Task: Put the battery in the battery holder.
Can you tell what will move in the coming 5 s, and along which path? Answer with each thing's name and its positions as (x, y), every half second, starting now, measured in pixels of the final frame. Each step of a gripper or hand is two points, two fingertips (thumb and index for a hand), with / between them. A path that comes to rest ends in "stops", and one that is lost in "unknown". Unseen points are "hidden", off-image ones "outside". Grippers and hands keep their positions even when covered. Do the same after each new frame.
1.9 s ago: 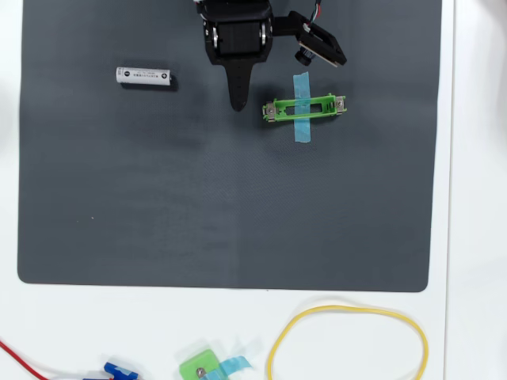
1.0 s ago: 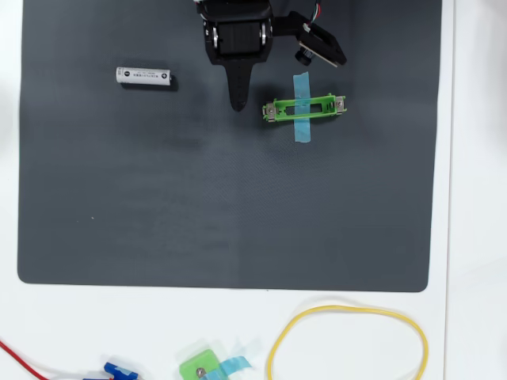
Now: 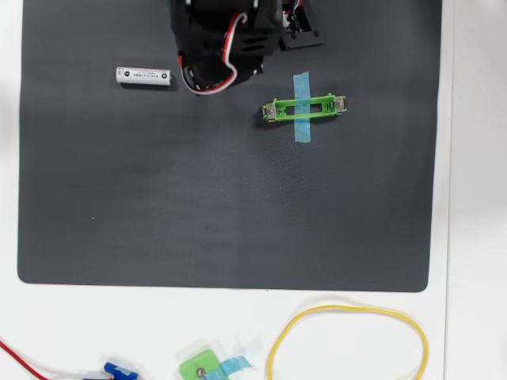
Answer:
human hand: outside outside (503, 89)/(505, 79) outside outside outside outside outside (494, 54)/(505, 103) (493, 43)/(504, 93) (491, 29)/(504, 82)
gripper: (228, 61)/(228, 61) (181, 82)/(181, 82) (180, 91)/(180, 91) (178, 87)/(178, 87) (182, 89)/(182, 77) (186, 85)/(184, 34) (192, 56)/(189, 2) (189, 43)/outside (186, 47)/outside (181, 51)/(185, 0) (188, 35)/outside

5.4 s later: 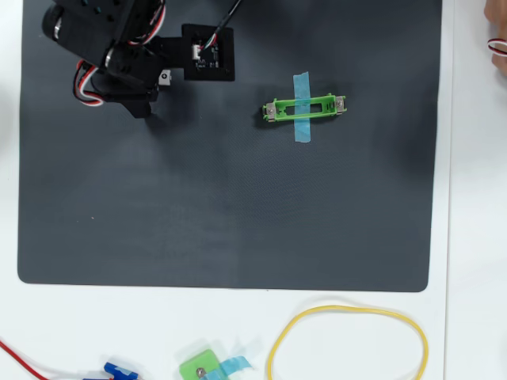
white AA battery: (143, 76) (145, 78) (172, 84) (200, 90) (229, 92) (264, 78) (300, 63) (312, 68) (319, 78) (325, 97) (321, 108)
human hand: (490, 17)/(503, 72) (493, 5)/(499, 43) outside outside outside outside outside outside outside outside outside
gripper: (195, 27)/outside (196, 24)/outside (196, 39)/(196, 32) (205, 104)/(205, 98) (241, 93)/(243, 87) (292, 69)/(292, 62) (305, 63)/(305, 56) (315, 66)/(315, 60) (317, 79)/(316, 73) (320, 95)/(319, 89) (320, 105)/(320, 100)

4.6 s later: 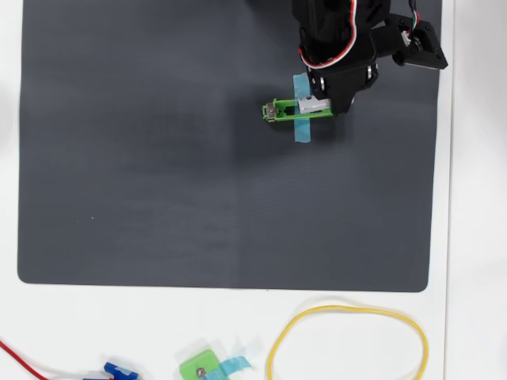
white AA battery: (326, 101) (319, 109) (311, 112) (309, 110) (308, 110) stops
gripper: (325, 103)/(324, 97) (318, 108)/(318, 102) (311, 112)/(311, 106) (309, 110)/(309, 104) (308, 109)/(307, 103) (308, 109)/(307, 103) (301, 102)/(301, 96) (300, 102)/(298, 71) (302, 100)/(300, 69) (308, 99)/(308, 99) (290, 99)/(290, 99)

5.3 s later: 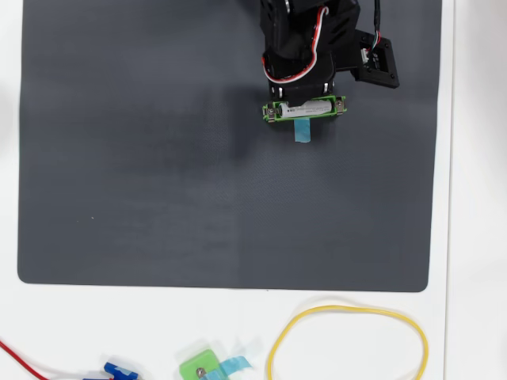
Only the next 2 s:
gripper: (286, 94)/(286, 94) (295, 106)/(295, 106) (300, 116)/(300, 116) (295, 110)/(295, 110) (297, 112)/(297, 112)

